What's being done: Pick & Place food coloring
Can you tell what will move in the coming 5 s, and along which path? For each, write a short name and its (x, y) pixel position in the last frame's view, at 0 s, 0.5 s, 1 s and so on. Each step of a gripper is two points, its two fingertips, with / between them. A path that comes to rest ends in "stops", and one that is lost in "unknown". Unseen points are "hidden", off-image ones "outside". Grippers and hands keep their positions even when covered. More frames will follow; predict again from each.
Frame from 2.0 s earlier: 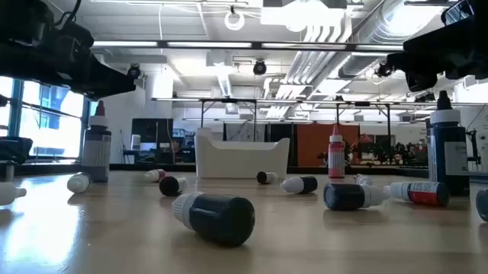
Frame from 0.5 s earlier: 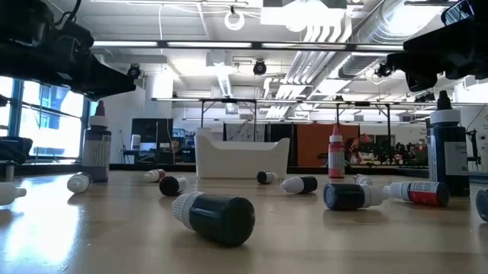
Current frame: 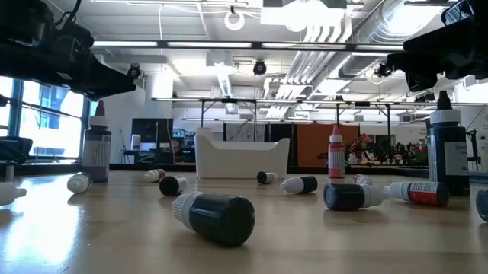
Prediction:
robot's left gripper: (135, 89)/(134, 84) (135, 89)/(134, 84) (135, 89)/(134, 84) (135, 89)/(134, 84) (135, 89)/(134, 84) (136, 88)/(134, 83) (136, 82)/(137, 77) (143, 75)/(142, 70) (153, 99)/(149, 95) (150, 82)/(144, 72) (154, 82)/(151, 71)
robot's right gripper: (402, 49)/(387, 59) (402, 49)/(387, 59) (402, 49)/(387, 59) (402, 49)/(387, 59) (402, 49)/(387, 59) (402, 49)/(387, 59) (402, 49)/(387, 59) (402, 49)/(387, 59) (388, 57)/(380, 66) (383, 33)/(379, 45) (370, 33)/(366, 45)

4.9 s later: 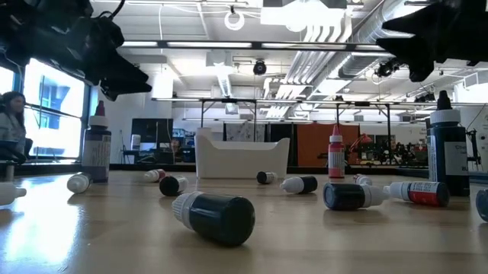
pink food coloring bottle: (336, 154) (336, 154) (336, 154) (334, 153) (319, 131) (290, 97) (248, 84) (221, 135) (205, 148) stops
robot's left gripper: (152, 87)/(148, 78) (162, 52)/(158, 40) (162, 52)/(158, 40) (162, 52)/(158, 40) (162, 52)/(158, 40) (162, 52)/(158, 41) (161, 55)/(158, 43) (159, 65)/(156, 54) (159, 67)/(156, 56) (158, 41)/(151, 27) (115, 79)/(101, 65)
robot's right gripper: (378, 29)/(373, 42) (332, 85)/(338, 87) (331, 123)/(339, 124) (328, 140)/(335, 140) (323, 133)/(324, 133) (286, 64)/(287, 65) (235, 56)/(236, 57) (213, 120)/(215, 121) (200, 128)/(202, 128) (195, 120)/(204, 121) (193, 70)/(202, 72)

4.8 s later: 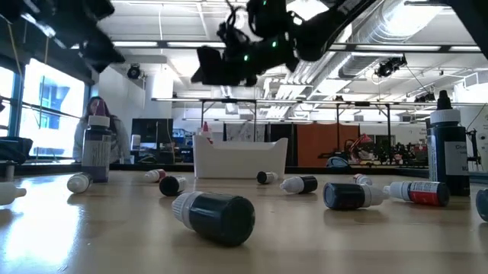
purple food coloring bottle: (97, 145) (97, 145) (97, 145) (98, 145) (100, 145) (108, 140) (139, 116) (174, 100) (189, 122) (204, 144) (198, 149)
white plastic bin: (240, 158) (240, 158) (240, 158) (240, 158) (240, 158) (240, 158) (240, 158) (240, 158) (238, 158) (237, 158) (230, 158)
robot's left gripper: (123, 65)/(112, 51) (118, 84)/(105, 71) (117, 104)/(110, 98) (116, 118)/(110, 114) (116, 120)/(112, 117) (117, 118)/(116, 117) (152, 77)/(152, 76) (208, 64)/(208, 64) (219, 106)/(219, 106) (213, 120)/(213, 120) (204, 127)/(205, 128)
robot's right gripper: (193, 79)/(203, 81) (193, 71)/(202, 72) (196, 74)/(206, 74) (196, 75)/(206, 74) (196, 75)/(206, 75) (196, 76)/(206, 75) (219, 60)/(227, 60) (286, 57)/(293, 57) (302, 98)/(309, 95) (296, 93)/(304, 92) (294, 93)/(302, 93)

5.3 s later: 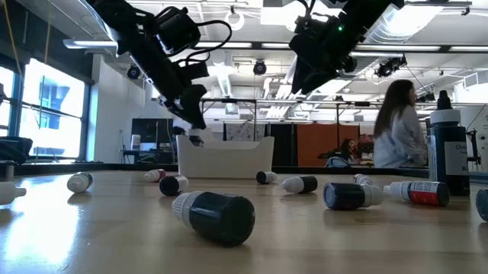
robot's left gripper: (201, 126)/(204, 128) (193, 66)/(194, 62) (69, 3)/outside outside outside outside outside outside outside outside outside
robot's right gripper: (293, 93)/(302, 92) (290, 93)/(298, 94) (288, 90)/(295, 91) (283, 84)/(290, 86) stops

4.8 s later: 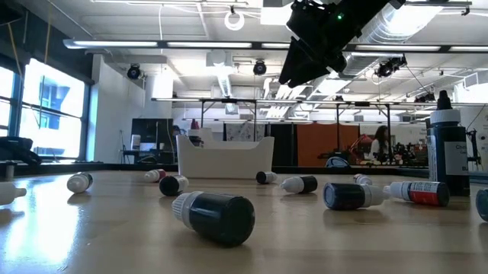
blue food coloring bottle: hidden (5, 131) (68, 134) (131, 137) (182, 140) (182, 143) (181, 147) stops
white plastic bin: (225, 158) (225, 158) (224, 158) (222, 158) (221, 158) (218, 158) (216, 158) stops
robot's left gripper: outside outside (177, 49)/(177, 49) (188, 81)/(188, 81) (177, 119)/(176, 119) (175, 121)/(174, 122) (180, 105)/(179, 105) (149, 61)/(148, 58) (143, 90)/(142, 86) (143, 92)/(142, 88) (146, 87)/(144, 83)
robot's right gripper: (281, 83)/(289, 86) (280, 81)/(287, 84) (278, 80)/(285, 83) (278, 80)/(286, 83) (278, 80)/(286, 83) (278, 80)/(286, 83) (278, 80)/(286, 83) (278, 78)/(285, 81) (277, 75)/(283, 81) (313, 73)/(313, 90) (406, 95)/(400, 107)

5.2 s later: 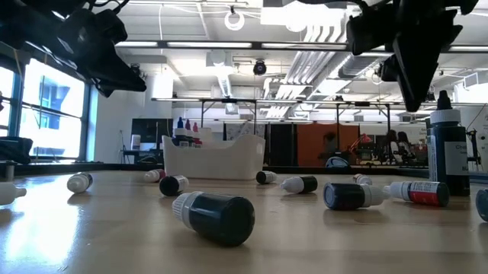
large black food coloring bottle: (448, 149) (449, 149) (449, 149) (448, 149) (392, 153) (265, 165) (315, 174) (323, 174) (296, 173) (278, 166) (266, 157)
small black bottle with white cap: (266, 177) (266, 177) (266, 177) (266, 177) (261, 177) (249, 176) (169, 174) (156, 174) stops
small bottle with red label: (418, 193) (418, 193) (418, 193) (418, 193) (415, 194) stops
robot's left gripper: (146, 87)/(144, 83) (144, 90)/(142, 87) (139, 96)/(138, 93) (139, 96)/(138, 93) (140, 96)/(138, 93) (141, 95)/(139, 92) (141, 96)/(139, 93) (141, 96)/(139, 93) (141, 96)/(139, 92) (141, 96)/(139, 93) (147, 85)/(145, 82)
robot's right gripper: (421, 99)/(413, 109) (440, 104)/(435, 111) (442, 103)/(440, 109) (440, 108)/(440, 111) (370, 107)/(370, 108) (268, 83)/(268, 83) (270, 101)/(269, 102) (334, 145)/(319, 141) (319, 182)/(302, 173) (296, 184)/(284, 177) (240, 132)/(238, 132)

